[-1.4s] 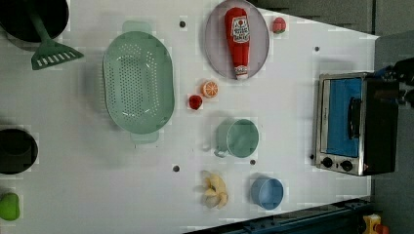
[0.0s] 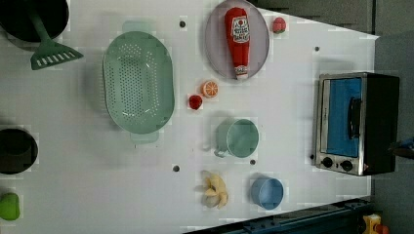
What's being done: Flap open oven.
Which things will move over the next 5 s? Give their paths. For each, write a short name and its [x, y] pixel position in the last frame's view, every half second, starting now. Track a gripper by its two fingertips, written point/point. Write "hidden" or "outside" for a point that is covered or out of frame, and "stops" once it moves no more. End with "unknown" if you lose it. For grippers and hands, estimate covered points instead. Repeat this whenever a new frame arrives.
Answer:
blue oven door with black handle: [343, 117] [343, 117] [343, 117] [343, 117] [343, 117] [343, 117] [343, 117] [336, 117] [328, 117] [318, 117] [309, 116]
robot gripper: [389, 151]/[390, 147] [388, 136]/[389, 132] [378, 134]/[378, 130] [370, 129]/[371, 126] [363, 124]/[364, 121] [355, 123]/[356, 119] [350, 122]/[351, 118] [338, 121]/[339, 116] [325, 120]/[325, 115] [304, 119]/[305, 114] [294, 121]/[294, 116]

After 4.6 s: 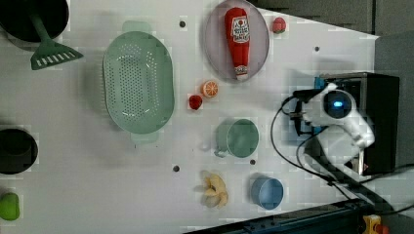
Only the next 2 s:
robot gripper: [300, 119]/[301, 114] [293, 121]/[294, 116] [298, 117]/[298, 113] [316, 105]/[317, 99] [331, 94]/[332, 87]

